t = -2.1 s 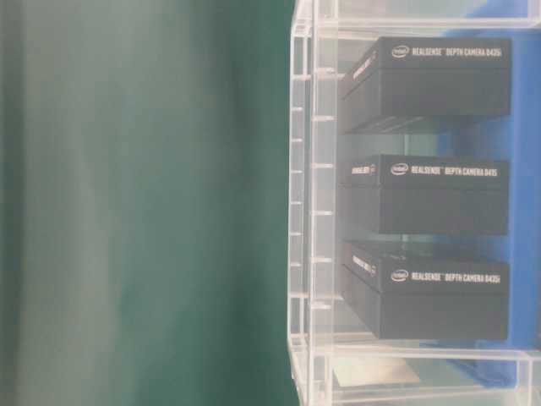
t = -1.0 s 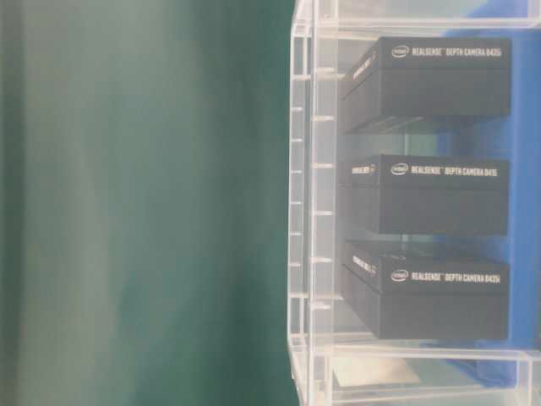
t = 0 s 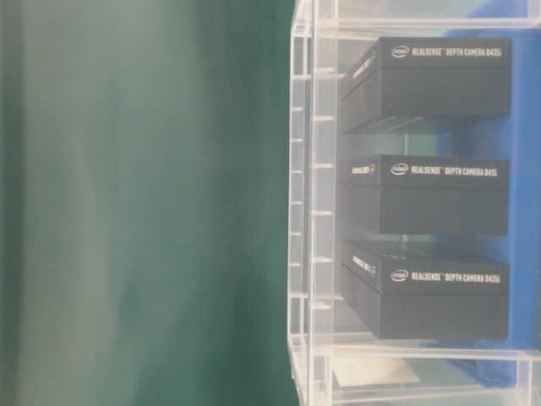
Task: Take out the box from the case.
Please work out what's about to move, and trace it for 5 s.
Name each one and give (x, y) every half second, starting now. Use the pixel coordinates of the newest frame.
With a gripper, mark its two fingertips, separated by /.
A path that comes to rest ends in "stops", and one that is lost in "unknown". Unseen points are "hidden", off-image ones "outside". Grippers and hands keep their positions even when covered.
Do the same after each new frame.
robot's right gripper: outside outside outside (227, 111)/(235, 19) (239, 209)/(252, 118) (240, 243)/(256, 152) (238, 244)/(255, 153) (238, 244)/(255, 153) (254, 246)/(268, 154) (291, 249)/(306, 158) (321, 241)/(335, 149)

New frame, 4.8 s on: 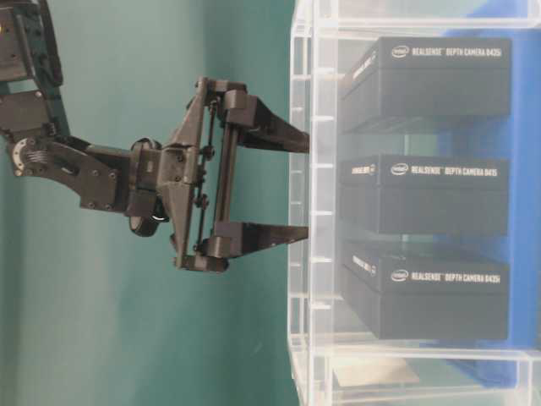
black RealSense D415 box: (427, 195) (427, 195) (427, 194) (427, 192) (426, 190) (374, 189) (302, 188) (210, 190) (179, 189) stops
robot's right gripper: (311, 242)/(324, 150) (350, 243)/(362, 151) (376, 237)/(387, 144) (381, 227)/(389, 158) (380, 229)/(389, 161) (338, 234)/(345, 165) (253, 227)/(260, 158) (164, 226)/(174, 157) (134, 225)/(145, 155) stops

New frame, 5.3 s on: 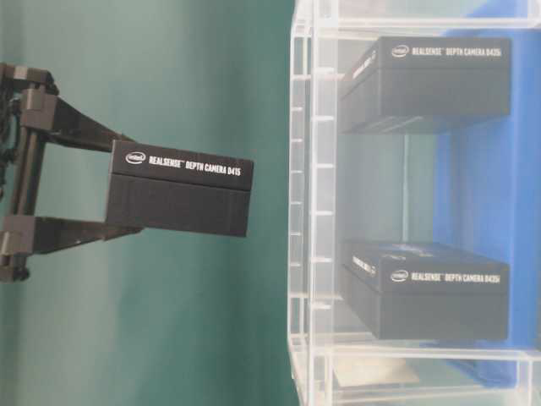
black RealSense D415 box: (179, 189) (153, 171) (138, 151) (168, 136) (365, 141) (483, 151) (512, 161) (514, 165) (522, 178) stops
robot's right gripper: (129, 229)/(141, 157) (99, 235)/(112, 142) (47, 236)/(70, 111) (70, 241)/(91, 108) (231, 255)/(241, 120) (465, 236)/(470, 100) (534, 251)/outside (537, 251)/outside (533, 272)/outside (515, 269)/(529, 76) (275, 284)/(306, 94)

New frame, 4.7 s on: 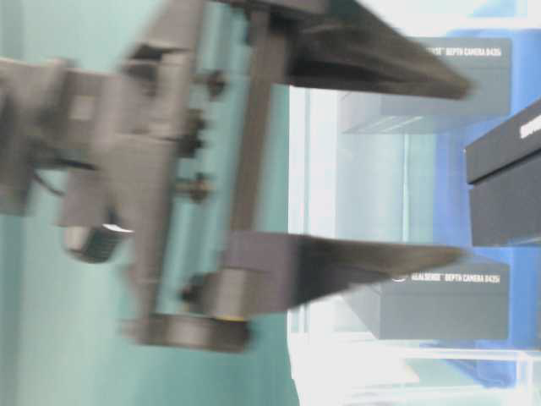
robot's left gripper: outside outside outside outside outside outside outside outside outside outside (209, 383)/(189, 301)
robot's right gripper: (435, 276)/(458, 83) (201, 289)/(236, 100) (181, 239)/(201, 57) (168, 21)/outside outside outside outside outside outside outside outside

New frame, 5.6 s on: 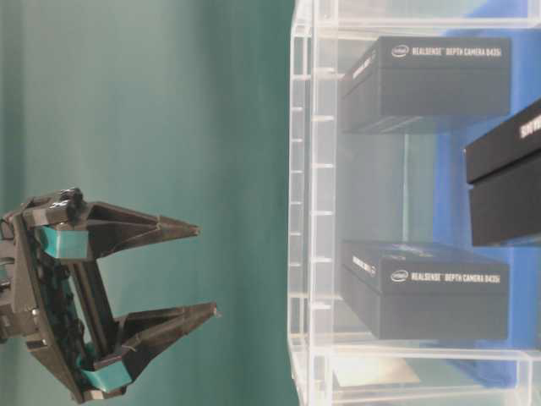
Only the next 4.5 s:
robot's left gripper: (209, 308)/(188, 222) (210, 311)/(190, 225) (210, 314)/(191, 228) (212, 316)/(193, 229) (232, 331)/(222, 244) (277, 329)/(269, 242) (317, 318)/(313, 232) (347, 318)/(345, 231) (364, 329)/(364, 242) (364, 310)/(362, 241)

